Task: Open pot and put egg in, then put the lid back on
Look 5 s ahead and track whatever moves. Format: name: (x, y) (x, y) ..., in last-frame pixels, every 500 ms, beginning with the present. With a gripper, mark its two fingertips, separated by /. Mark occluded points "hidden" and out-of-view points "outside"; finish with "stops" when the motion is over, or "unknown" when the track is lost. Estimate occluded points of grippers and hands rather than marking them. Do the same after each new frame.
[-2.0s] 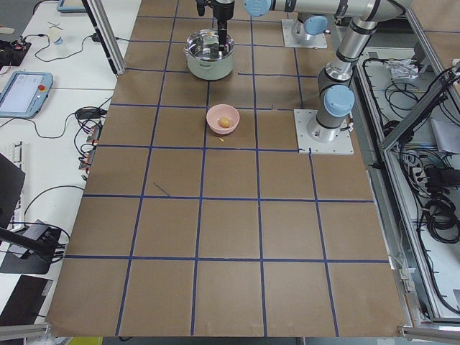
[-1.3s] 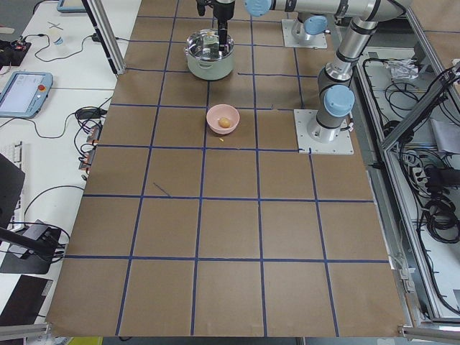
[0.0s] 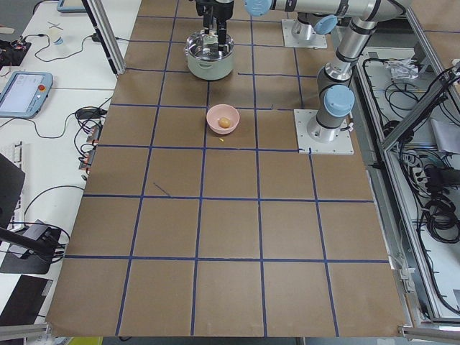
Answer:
glass pot lid: (209, 43) (209, 43) (209, 43) (209, 42) (208, 40) (205, 17) (208, 9) (211, 1) stops
robot's left gripper: (220, 51)/(219, 37) (220, 52)/(218, 37) (220, 52)/(219, 38) (221, 52)/(220, 38) (221, 52)/(220, 38) (222, 60)/(221, 46) (226, 101)/(225, 86) (225, 120)/(225, 105) (225, 125)/(225, 110) stops
robot's right gripper: (207, 34)/(210, 25) (206, 37)/(210, 28) (208, 41)/(211, 31) (209, 41)/(211, 35) (207, 33)/(209, 28) (203, 3)/outside outside outside stops

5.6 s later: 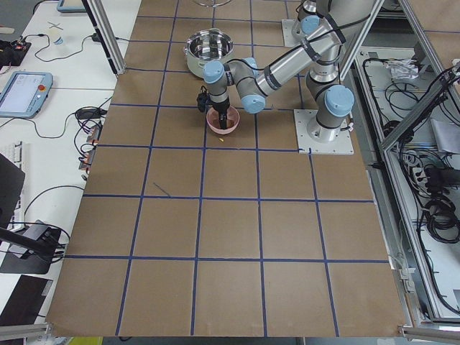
brown egg: (224, 122) (224, 122) (224, 122) (222, 121) (220, 120) (214, 106) (203, 76) (192, 46) (198, 45) (206, 49) (209, 52)
robot's left gripper: (226, 129)/(225, 114) (226, 130)/(226, 115) (226, 128)/(226, 120) (226, 128)/(226, 120) (225, 127)/(225, 120) (219, 116)/(219, 108) (207, 81)/(208, 74) (194, 51)/(195, 45) (194, 37)/(195, 30) (204, 47)/(206, 40) (209, 58)/(211, 52)

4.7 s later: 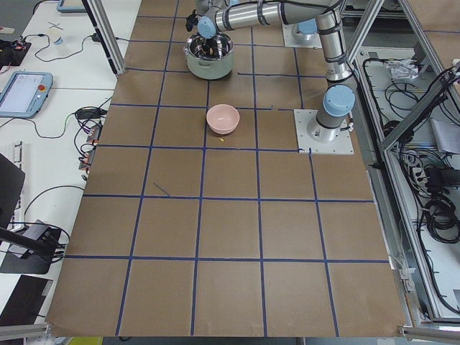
glass pot lid: hidden hidden hidden hidden (211, 6) (208, 27) (209, 36) (209, 39) stops
robot's left gripper: (208, 53)/(209, 47) (209, 58)/(211, 51) (209, 46)/(213, 33) (213, 42)/(214, 27) (218, 46)/(218, 31) stops
robot's right gripper: outside outside outside outside outside (207, 27)/(209, 22) (210, 35)/(211, 29) (210, 37)/(211, 31) stops

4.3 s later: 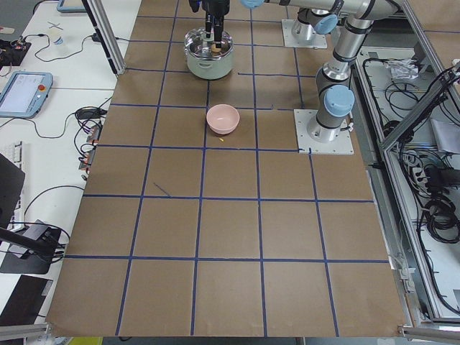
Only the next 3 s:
robot's right gripper: (208, 38)/(209, 32) (208, 38)/(209, 33) (208, 38)/(208, 33) (208, 38)/(208, 32) (208, 38)/(208, 32) (206, 36)/(207, 27) (200, 9)/outside

